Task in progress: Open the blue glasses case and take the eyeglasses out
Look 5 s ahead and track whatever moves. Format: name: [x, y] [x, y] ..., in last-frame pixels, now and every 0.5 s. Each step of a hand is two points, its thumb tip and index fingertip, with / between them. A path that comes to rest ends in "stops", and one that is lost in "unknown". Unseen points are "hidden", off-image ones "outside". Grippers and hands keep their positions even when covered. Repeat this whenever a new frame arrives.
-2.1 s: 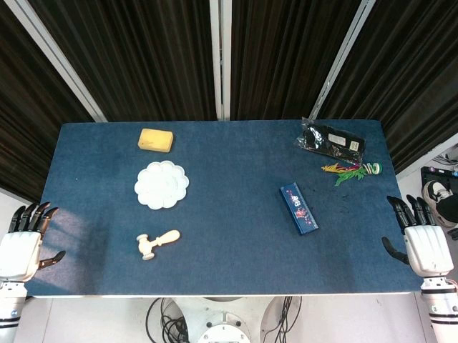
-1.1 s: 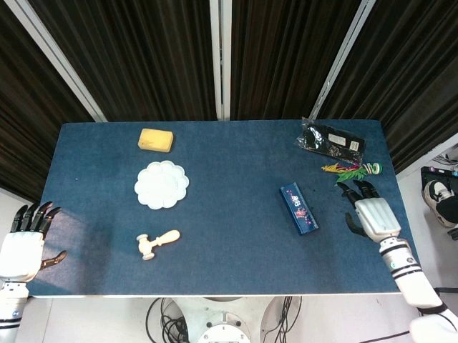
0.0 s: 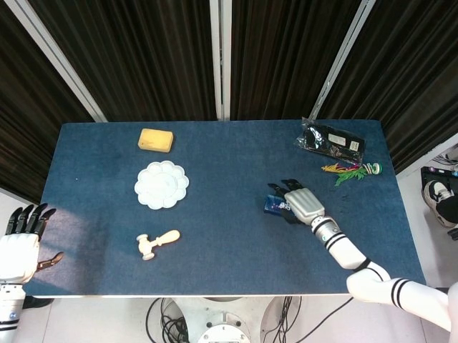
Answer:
blue glasses case: [289, 209] [290, 209] [290, 209] [267, 207] [265, 209] [265, 209] [264, 210] [264, 210] [267, 211] [265, 208] [265, 202]
right robot hand: [281, 211]/[268, 184] [277, 224]/[258, 191] [304, 223]/[289, 186] [279, 215]/[268, 194] [277, 220]/[256, 190] [273, 218]/[254, 192] [272, 217]/[254, 194] [271, 217]/[256, 197] [274, 216]/[259, 196] [268, 208]/[252, 184] [261, 200]/[245, 178]

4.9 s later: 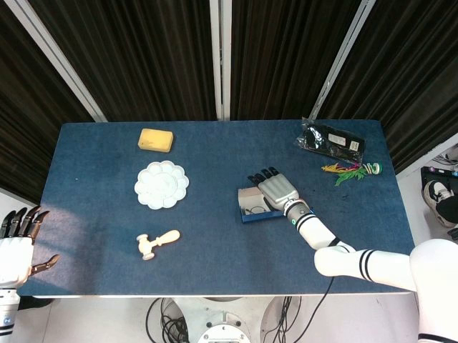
blue glasses case: [265, 203] [264, 199] [264, 199] [275, 194] [278, 194] [274, 196] [250, 212] [236, 222] [236, 222] [236, 222] [245, 222]
thin-framed eyeglasses: [268, 209] [268, 209] [268, 209] [281, 204] [285, 203] [282, 204] [260, 213] [246, 218] [246, 218] [246, 218] [253, 214]
right robot hand: [263, 199]/[248, 177] [253, 204]/[233, 181] [241, 232]/[218, 213] [271, 224]/[250, 203] [308, 207]/[292, 181] [304, 202]/[291, 176] [270, 202]/[255, 180] [241, 235]/[217, 208] [238, 251]/[208, 220] [233, 247]/[206, 213] [259, 232]/[236, 199]

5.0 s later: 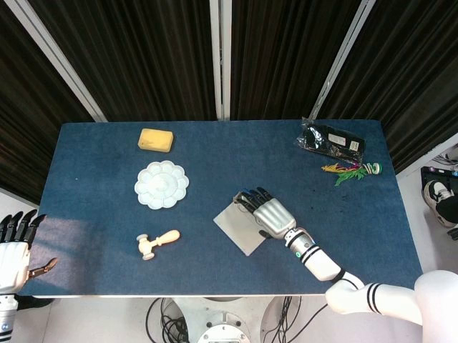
blue glasses case: [245, 222] [253, 218] [253, 218] [253, 209] [253, 209] [253, 209] [253, 209] [253, 207] stops
thin-framed eyeglasses: [253, 214] [255, 207] [255, 207] [250, 198] [250, 198] [250, 198] [250, 198] [249, 197] [247, 199] [251, 213] [251, 213]
right robot hand: [259, 232]/[236, 199] [266, 206]/[248, 170] [271, 207]/[253, 172] [256, 191]/[238, 159] [251, 193]/[239, 173] [251, 192]/[243, 177] [250, 191]/[243, 178] [249, 190]/[241, 177] [248, 191]/[240, 179] [247, 192]/[240, 181] [248, 204]/[229, 171]

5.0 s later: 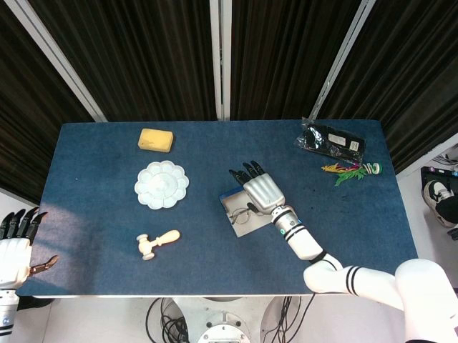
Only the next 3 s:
thin-framed eyeglasses: [251, 213] [251, 213] [250, 212] [253, 215] [255, 217] [228, 238] [215, 245]
right robot hand: [248, 204]/[229, 171] [255, 213]/[247, 201] [252, 212]/[245, 202] [250, 210]/[246, 202] [253, 214]/[248, 205] [223, 235]/[218, 228] [240, 233]/[224, 212]

